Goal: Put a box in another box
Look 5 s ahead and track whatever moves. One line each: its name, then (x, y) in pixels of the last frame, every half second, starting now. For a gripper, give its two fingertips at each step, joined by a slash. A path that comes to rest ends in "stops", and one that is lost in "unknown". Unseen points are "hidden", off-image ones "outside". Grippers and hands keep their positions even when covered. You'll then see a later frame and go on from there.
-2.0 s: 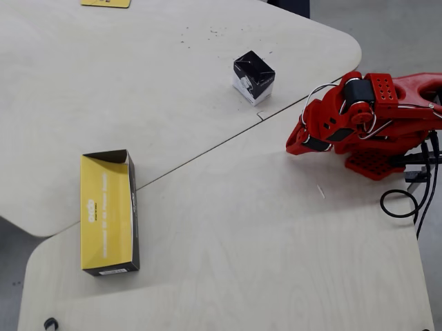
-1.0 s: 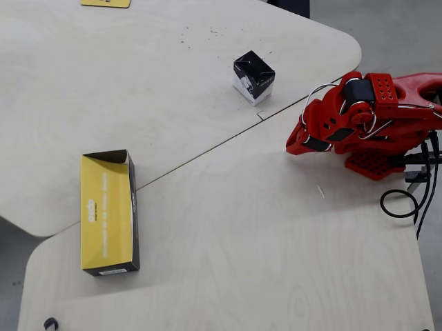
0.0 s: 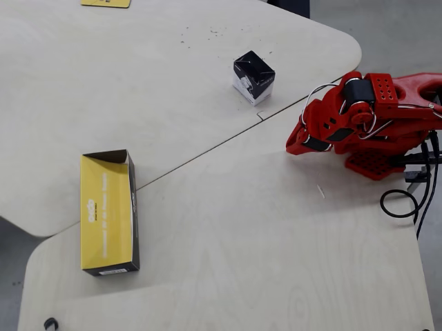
gripper: (288, 149)/(288, 149) (288, 149)/(288, 149) (288, 149)/(288, 149) (279, 150)/(278, 156) (262, 132)/(253, 143) (225, 68)/(205, 87) (238, 37)/(216, 64) (253, 38)/(230, 63) (259, 47)/(234, 74) (261, 61)/(239, 86) (257, 61)/(244, 75)

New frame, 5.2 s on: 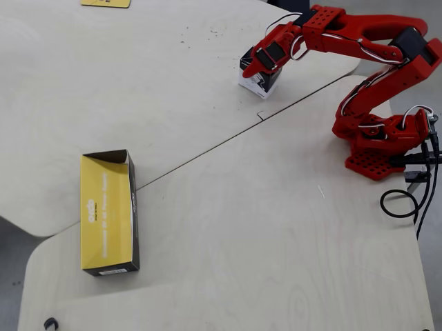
small black and white box: (260, 72) (227, 72) (180, 119) (141, 172) (123, 195) (114, 202) (108, 232) stops
gripper: (258, 63)/(245, 76) (226, 60)/(211, 69) (180, 106)/(161, 110) (135, 165)/(115, 169) (119, 190)/(101, 196) (111, 190)/(93, 198) (122, 192)/(88, 205) (169, 160)/(147, 188) (266, 139)/(266, 141) (292, 150)/(292, 150) (287, 147)/(287, 147)

